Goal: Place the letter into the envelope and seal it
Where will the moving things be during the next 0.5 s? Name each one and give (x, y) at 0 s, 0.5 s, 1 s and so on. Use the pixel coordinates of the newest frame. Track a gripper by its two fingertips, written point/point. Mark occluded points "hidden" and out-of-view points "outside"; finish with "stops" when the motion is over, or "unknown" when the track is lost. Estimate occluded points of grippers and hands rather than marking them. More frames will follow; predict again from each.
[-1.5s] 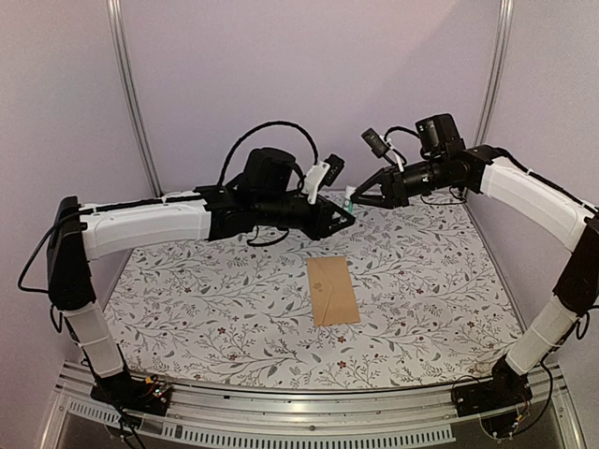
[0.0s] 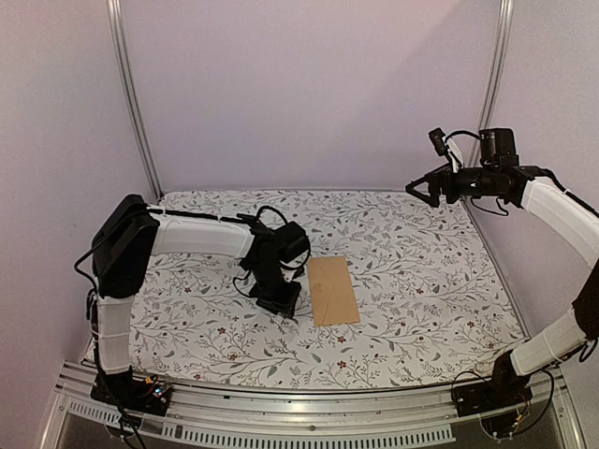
robot's left gripper: (279, 314)/(291, 317) (278, 257)/(312, 267)

